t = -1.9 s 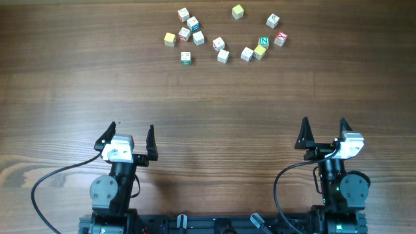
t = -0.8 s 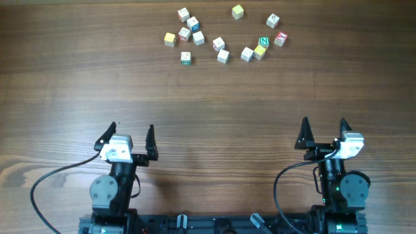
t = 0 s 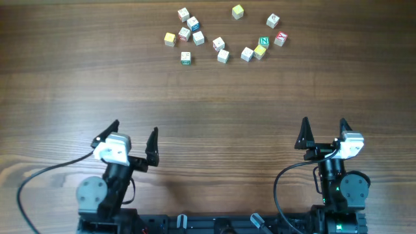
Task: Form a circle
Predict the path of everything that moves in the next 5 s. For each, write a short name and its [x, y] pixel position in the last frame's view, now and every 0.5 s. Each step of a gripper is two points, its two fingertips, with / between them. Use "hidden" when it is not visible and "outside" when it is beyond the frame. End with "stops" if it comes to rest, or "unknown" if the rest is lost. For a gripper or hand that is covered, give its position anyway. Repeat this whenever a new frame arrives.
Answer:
robot's left gripper: [119, 120]/[155, 128] [116, 82]/[154, 87] [147, 39]/[181, 43] [184, 31]/[210, 25] [193, 36]/[214, 29] [184, 35]/[202, 26] [188, 31]/[206, 26] [190, 22]/[210, 18] [194, 37]/[209, 34] [194, 36]/[202, 35] [171, 7]/[179, 5]

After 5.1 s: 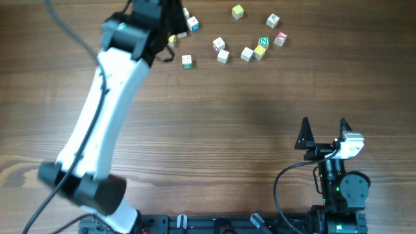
robot's left gripper: [163, 16]/[171, 14] [174, 81]/[181, 78] [203, 110]/[209, 107] [202, 108]/[207, 105] [198, 109]/[209, 101] [198, 109]/[209, 101] [199, 108]/[207, 101] [195, 108]/[202, 100] [192, 111]/[205, 91] [159, 84]/[183, 61] [99, 90]/[128, 63]

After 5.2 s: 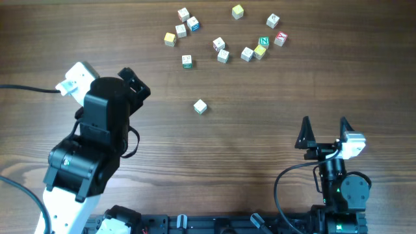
yellow-topped block: [259, 52] [259, 52] [259, 52] [259, 52] [259, 52] [259, 52] hidden hidden [222, 90] [218, 93] [213, 98]
robot's left gripper: [100, 98]/[130, 72] [106, 99]/[137, 75] stops
robot's right gripper: [306, 117]/[340, 118] [304, 117]/[315, 123] [300, 77]/[324, 91] [274, 48]/[302, 60] [252, 38]/[278, 50] [254, 42]/[270, 53] [257, 48]/[266, 55] [264, 45]/[271, 49] [221, 71]/[229, 73] [215, 90]/[223, 91] [207, 96]/[215, 97]

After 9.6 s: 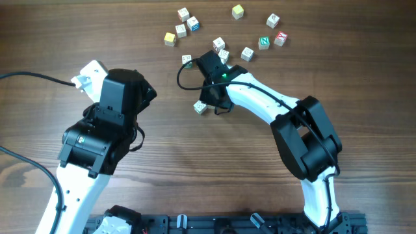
robot's right gripper: [208, 98]/[217, 101] [204, 98]/[218, 102] [203, 92]/[220, 97] [211, 54]/[235, 62] [239, 22]/[267, 27] [253, 35]/[271, 38] [262, 44]/[269, 46] [284, 46]/[293, 49] [250, 89]/[259, 92] [233, 114]/[240, 118] [225, 109]/[232, 112]

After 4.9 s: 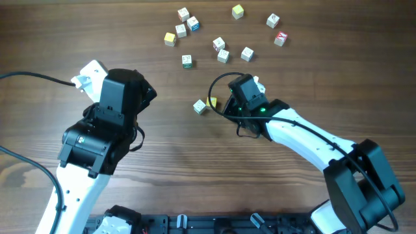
robot's right gripper: [227, 109]/[234, 112] [221, 109]/[228, 112] [221, 106]/[227, 110] [219, 103]/[230, 110] [221, 104]/[233, 111] [235, 105]/[242, 110] [236, 108]/[236, 108] [233, 109]/[233, 109] [231, 109]/[231, 109] [229, 110]/[229, 110] [231, 107]/[231, 107]

